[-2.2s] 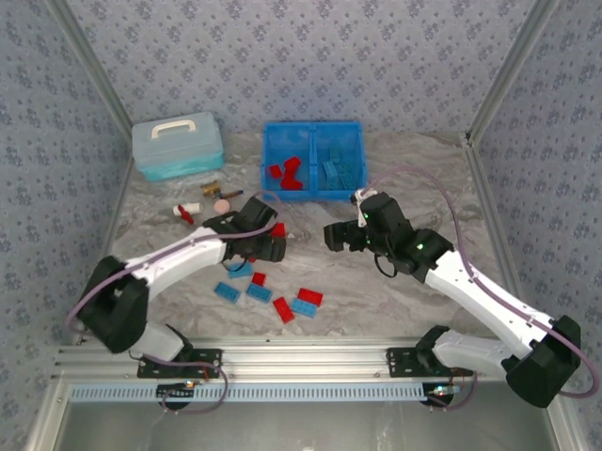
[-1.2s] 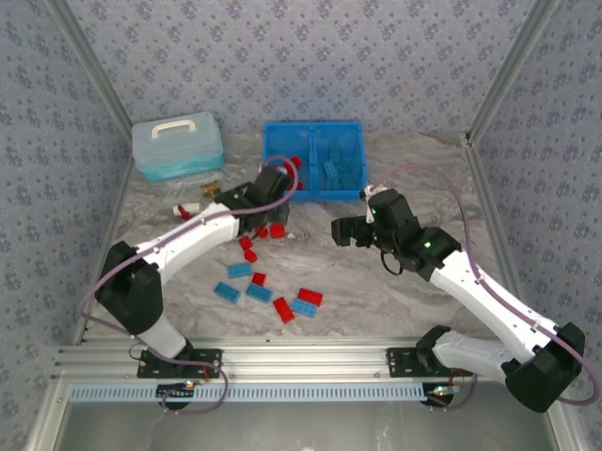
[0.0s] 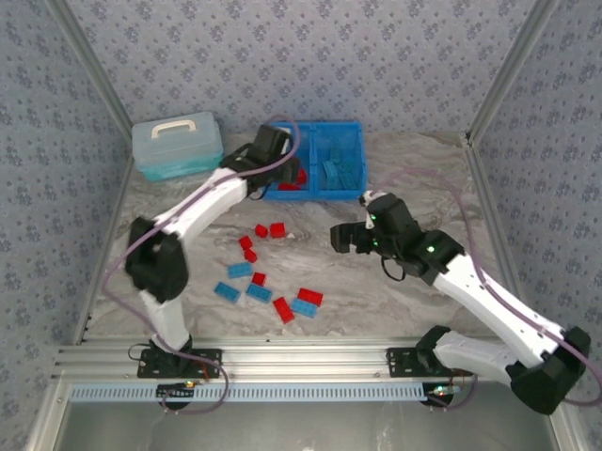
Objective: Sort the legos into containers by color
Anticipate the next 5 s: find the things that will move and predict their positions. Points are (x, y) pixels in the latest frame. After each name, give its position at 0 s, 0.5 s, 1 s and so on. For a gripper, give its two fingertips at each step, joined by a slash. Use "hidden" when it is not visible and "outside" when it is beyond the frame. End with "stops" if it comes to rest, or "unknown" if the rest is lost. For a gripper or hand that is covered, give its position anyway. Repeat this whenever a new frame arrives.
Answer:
small red lego brick: (277, 229) hidden hidden hidden hidden hidden (287, 180) stops
robot's left gripper: (273, 165)/(292, 167) (198, 216)/(233, 219) (184, 248)/(221, 250) (187, 248)/(224, 250) (195, 245)/(231, 246) (206, 253)/(240, 253) (230, 235)/(261, 239) (246, 218)/(271, 223) (256, 228)/(270, 230) (266, 205)/(276, 206) (282, 125)/(291, 125)
robot's right gripper: (336, 233)/(371, 228) (275, 238)/(306, 229) (271, 235)/(292, 228) (276, 231)/(288, 227) (279, 182)/(292, 177) (281, 178)/(296, 173) (285, 162)/(308, 154) (330, 220)/(364, 208) (336, 228)/(371, 218) (335, 224)/(369, 216) (340, 222)/(375, 216)

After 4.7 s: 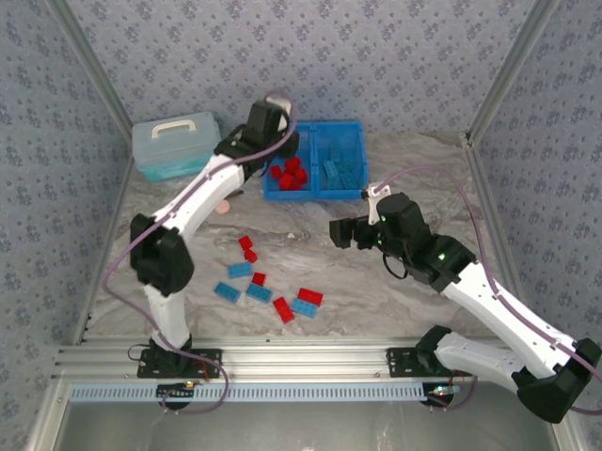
blue lego brick: (259, 292) (259, 292) (259, 292) (259, 292) (259, 292) hidden hidden hidden (335, 163) hidden (337, 167)
robot's left gripper: (281, 139)/(292, 140) (277, 144)/(291, 146) (267, 140)/(292, 143) (206, 211)/(242, 220) (182, 229)/(220, 237) (169, 231)/(209, 236) (185, 229)/(221, 236) (201, 231)/(233, 244) (204, 234)/(236, 243) (239, 270)/(267, 276) (254, 271)/(271, 276)
robot's right gripper: (335, 222)/(369, 215) (344, 224)/(379, 218) (329, 238)/(362, 228) (276, 305)/(297, 282) (259, 304)/(272, 287) (258, 295)/(264, 287) (314, 173)/(324, 170) (333, 155)/(342, 155) (331, 140)/(348, 140) (338, 195)/(363, 193) (340, 209)/(366, 206)

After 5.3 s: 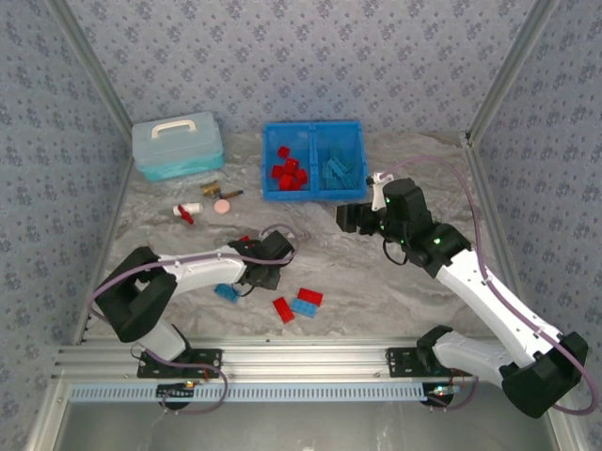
long red lego brick: (283, 309) (283, 309) (283, 309) (283, 309) hidden (286, 309) hidden hidden hidden (346, 181) (346, 181)
robot's left gripper: (260, 274)/(269, 277) (275, 200)/(285, 202) (286, 137)/(295, 138) (287, 142)/(304, 144) (204, 196)/(232, 201) (178, 248)/(216, 253) (178, 247)/(216, 252) (183, 247)/(220, 253) (185, 246)/(222, 251) (216, 254)/(249, 252) (224, 247)/(256, 244)
robot's right gripper: (340, 210)/(366, 207) (338, 210)/(371, 209) (348, 216)/(380, 216) (349, 228)/(381, 227) (292, 304)/(315, 287) (276, 308)/(290, 294) (277, 289)/(285, 283) (329, 164)/(338, 162) (328, 155)/(344, 151) (356, 144)/(378, 141) (333, 172)/(353, 168)

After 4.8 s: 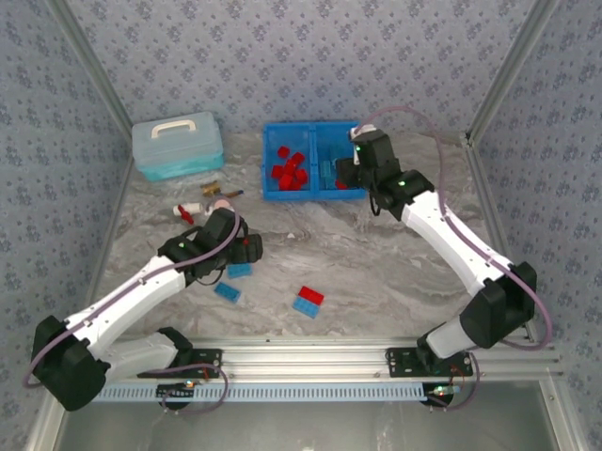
small red lego brick: hidden (250, 256) (252, 253) (261, 241) hidden (276, 173) (276, 178) stops
robot's left gripper: (221, 248)/(254, 244) (236, 246)/(263, 241) (241, 255)/(262, 250) (255, 238)/(260, 237) (277, 133)/(282, 132) (278, 154)/(295, 154) (237, 138)/(264, 138) (223, 174)/(252, 174) (213, 175)/(243, 173) (210, 176)/(239, 174) (204, 180)/(233, 178)
robot's right gripper: (343, 164)/(364, 161) (327, 179)/(347, 175) (327, 181)/(348, 177) (331, 184)/(353, 181) (348, 188)/(370, 188) (344, 193)/(366, 191) (328, 170)/(346, 171) (336, 170)/(354, 179) (339, 175)/(357, 185) (339, 172)/(356, 180) (343, 175)/(352, 179)

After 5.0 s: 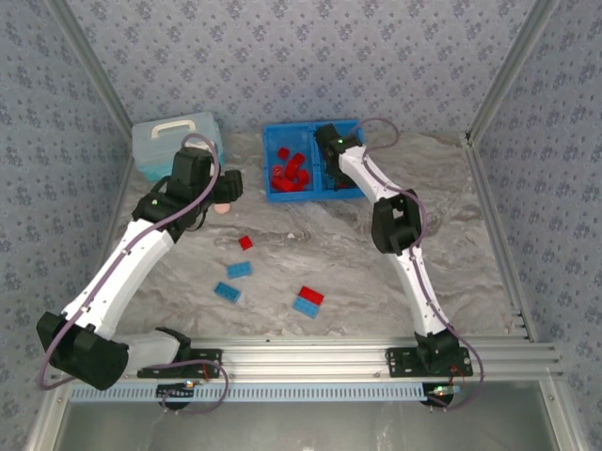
small red lego brick: (245, 242) (245, 242) (245, 242) (245, 242) hidden (245, 243) (257, 218) (269, 193) (278, 173) stops
long red lego brick: (345, 180) hidden (280, 163) stops
blue lego brick: (239, 270) (239, 270) (239, 270) (239, 270) (239, 270) (239, 270) (239, 270) (239, 270) (239, 270) (231, 264) (223, 254)
robot's left gripper: (204, 180)/(233, 178) (195, 183)/(225, 179) (199, 226)/(227, 220) (217, 246)/(243, 239) (233, 249)/(258, 243) (241, 238)/(248, 236) (267, 138)/(275, 137) (273, 147)/(294, 145) (196, 167)/(227, 163) (146, 224)/(178, 212) (155, 223)/(186, 212)
robot's right gripper: (343, 175)/(352, 179) (307, 134)/(318, 138) (277, 148)/(294, 150) (303, 176)/(331, 169) (314, 211)/(343, 203) (320, 210)/(349, 204) (328, 222)/(357, 217) (324, 257)/(351, 249) (267, 289)/(285, 268) (228, 276)/(236, 255) (224, 272)/(232, 244)

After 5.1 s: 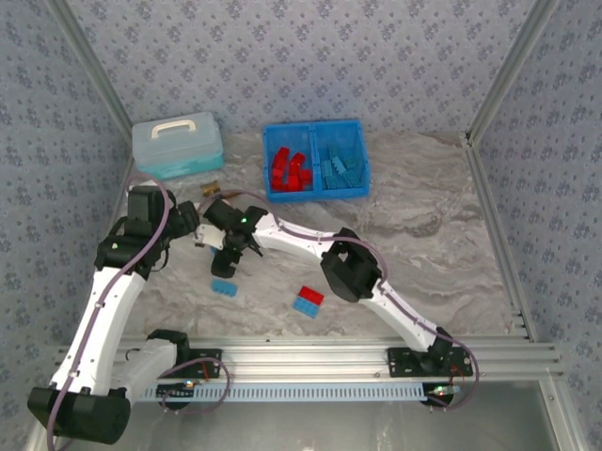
blue lego brick: (221, 252) hidden (259, 250) hidden hidden (335, 175) (335, 176) hidden (335, 176) stops
blue lego brick: (224, 288) (224, 288) (224, 288) (224, 288) (224, 288) (224, 288) (224, 288) (235, 267) hidden hidden (329, 167)
robot's left gripper: (155, 223)/(186, 212) (156, 223)/(187, 211) (161, 221)/(191, 209) (165, 224)/(198, 211) (175, 237)/(206, 221) (198, 283)/(229, 264) (203, 303)/(229, 283) (222, 289)/(225, 286) (289, 167)/(293, 166) (320, 150)/(332, 149) (310, 134)/(337, 134)
robot's right gripper: (221, 269)/(229, 241) (241, 265)/(250, 242) (247, 254)/(263, 226) (256, 250)/(262, 240) (296, 179)/(305, 174) (326, 164)/(343, 160) (322, 145)/(350, 138) (322, 177)/(350, 168) (347, 191)/(378, 186) (365, 215)/(397, 213) (329, 266)/(358, 254)

